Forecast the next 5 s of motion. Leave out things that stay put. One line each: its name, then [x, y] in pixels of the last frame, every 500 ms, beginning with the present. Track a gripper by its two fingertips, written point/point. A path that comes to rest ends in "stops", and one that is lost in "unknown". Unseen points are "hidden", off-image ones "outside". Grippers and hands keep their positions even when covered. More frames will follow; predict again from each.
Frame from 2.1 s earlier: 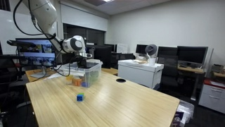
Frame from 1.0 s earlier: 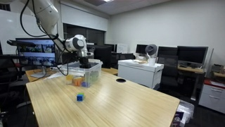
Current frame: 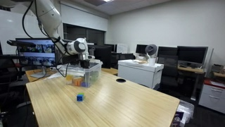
gripper: [90, 81]/[86, 80] [90, 80]/[86, 80] [89, 74]/[85, 74] [86, 62]/[81, 62] [85, 62]/[79, 63] [86, 68]/[80, 69] [89, 73]/[82, 73] [91, 77]/[85, 77] [91, 78]/[85, 77] [90, 78]/[86, 78] [88, 75]/[85, 75]

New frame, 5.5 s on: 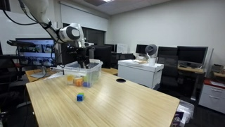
gripper: [87, 69]/[83, 69] [87, 72]/[81, 72] [89, 75]/[83, 75] [90, 78]/[84, 77] [90, 79]/[85, 79] [88, 80]/[86, 80] [88, 81]/[86, 81] [90, 81]/[85, 81] [91, 80]/[85, 80] [94, 79]/[87, 78] [94, 79]/[88, 79]

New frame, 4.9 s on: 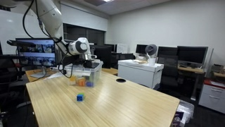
lime green block: [88, 78] [89, 78] [89, 78] [89, 78] [89, 73] [89, 59] [91, 61] [94, 71] [97, 81] [96, 89] [96, 91]
gripper: [94, 79]/[88, 79] [95, 78]/[89, 78] [95, 78]/[90, 78] [95, 79]/[91, 79] [94, 74]/[90, 74] [88, 61]/[84, 62] [94, 53]/[91, 55] [98, 67]/[94, 68] [98, 83]/[95, 83] [98, 89]/[94, 88] [98, 87]/[92, 86]

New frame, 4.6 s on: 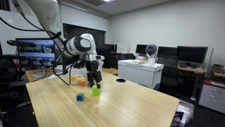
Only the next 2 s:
gripper: [99, 88]/[93, 87] [98, 86]/[92, 86] [93, 72]/[88, 73] [89, 64]/[84, 66] [88, 60]/[83, 62]

